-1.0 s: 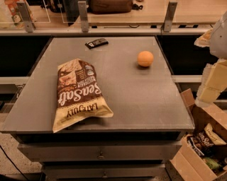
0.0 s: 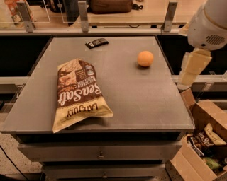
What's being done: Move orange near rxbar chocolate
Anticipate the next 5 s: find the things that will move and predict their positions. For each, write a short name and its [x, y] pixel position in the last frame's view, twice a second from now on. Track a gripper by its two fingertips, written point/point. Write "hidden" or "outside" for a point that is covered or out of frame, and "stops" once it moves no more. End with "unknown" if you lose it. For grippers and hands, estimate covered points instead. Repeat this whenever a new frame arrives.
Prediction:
orange: [145, 59] [145, 59] [145, 59] [145, 59] [145, 59] [145, 59] [145, 59] [145, 59] [143, 58] [142, 58] [135, 48]
robot gripper: [182, 87]/[179, 33] [170, 77]/[168, 29] [162, 71]/[161, 28] [154, 72]/[154, 32] [150, 72]/[151, 35] [146, 72]/[149, 38] [144, 72]/[149, 42] [143, 67]/[145, 51] [141, 66]/[144, 51] [140, 66]/[143, 51] [133, 56]/[135, 40]

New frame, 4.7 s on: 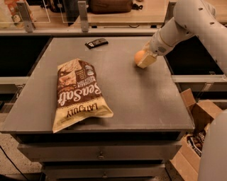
orange: [142, 58] [131, 43] [122, 32] [114, 28] [109, 31] [108, 33] [106, 36] [106, 39] [106, 42] [105, 44] [105, 44]
robot gripper: [140, 66]/[143, 51] [130, 52]/[132, 35] [120, 41]/[122, 25] [112, 37]/[114, 21] [107, 39]/[110, 24] [106, 42]/[108, 26] [104, 44]/[107, 29] [104, 47]/[107, 32] [104, 49]/[107, 35] [104, 53]/[108, 34] [105, 58]/[112, 26]

